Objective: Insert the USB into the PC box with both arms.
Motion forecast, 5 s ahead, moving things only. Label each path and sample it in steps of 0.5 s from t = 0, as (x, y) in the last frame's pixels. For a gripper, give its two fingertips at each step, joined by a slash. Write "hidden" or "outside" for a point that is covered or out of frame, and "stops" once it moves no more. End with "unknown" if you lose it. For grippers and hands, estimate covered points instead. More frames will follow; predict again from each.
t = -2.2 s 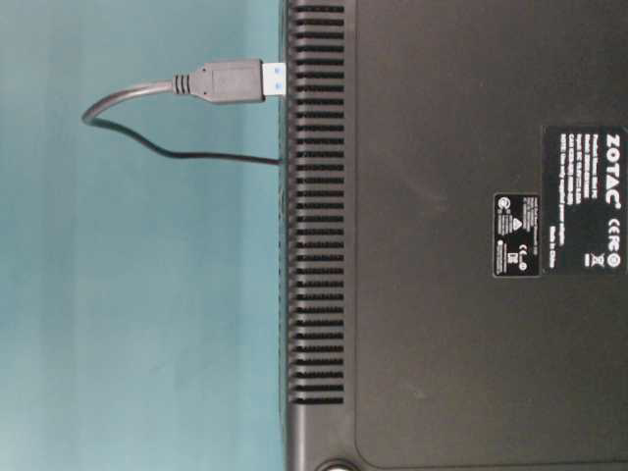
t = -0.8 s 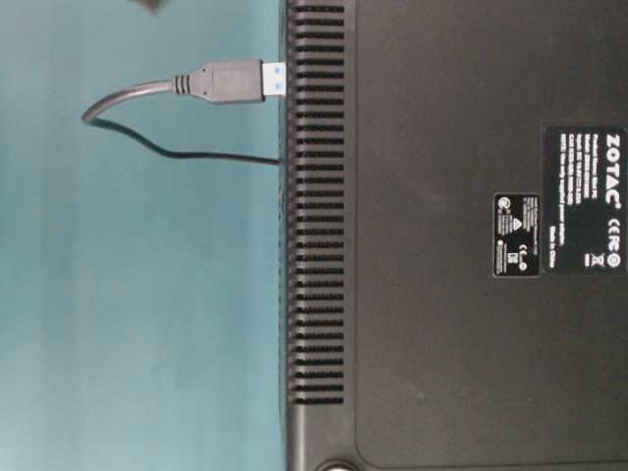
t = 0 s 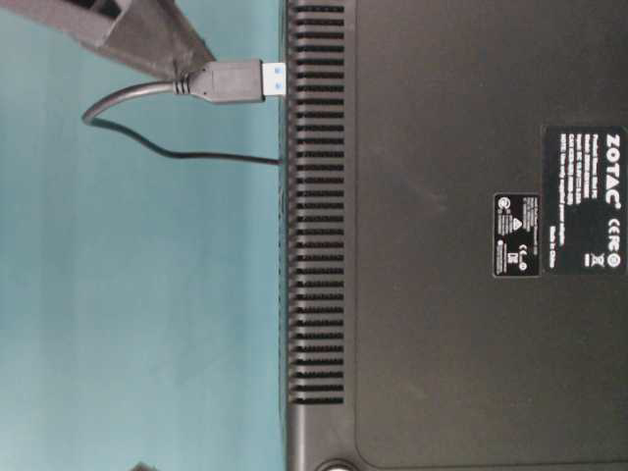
black USB plug with cable: (234, 81) (234, 81) (234, 81) (229, 87) (206, 117) (183, 146) (204, 182) (223, 210) (226, 207) (226, 206) (232, 215)
left gripper: (186, 69)/(209, 67) (240, 60)/(237, 82) (236, 76)/(241, 93) (229, 94)/(240, 106) (210, 123)/(217, 129) (190, 151)/(194, 152) (210, 187)/(212, 186) (228, 215)/(228, 213) (231, 212)/(231, 210) (232, 212)/(232, 210) (241, 222)/(239, 219)

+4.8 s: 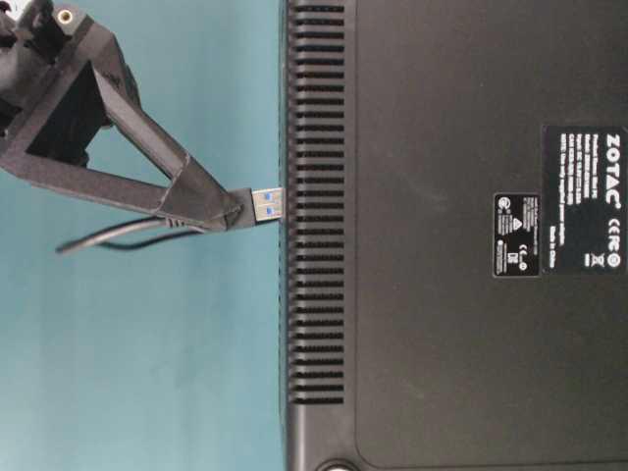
black USB plug with cable: (227, 211) (237, 217) (241, 209) (241, 212) (240, 209) (233, 213) (233, 216) (233, 215) (240, 209) (242, 208) (244, 202)
left gripper: (234, 217)/(234, 215) (247, 224)/(244, 221) (251, 215)/(248, 213) (252, 219)/(249, 216) (249, 214)/(249, 213) (229, 213)/(238, 213) (210, 230)/(216, 226) (187, 236)/(191, 231) (188, 222)/(193, 218) (196, 220)/(200, 215) (198, 210)/(202, 206)

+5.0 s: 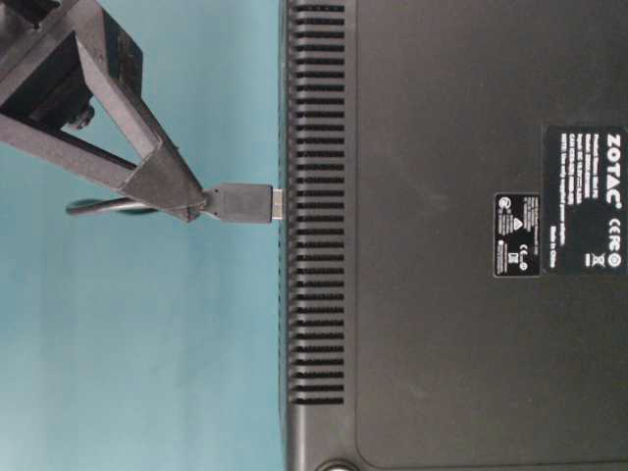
left gripper: (198, 210)/(202, 206) (206, 212)/(209, 207) (212, 217)/(216, 211) (215, 217)/(218, 211) (216, 215)/(219, 209) (219, 213)/(223, 208) (235, 202)/(241, 200) (212, 151)/(219, 150) outside outside outside

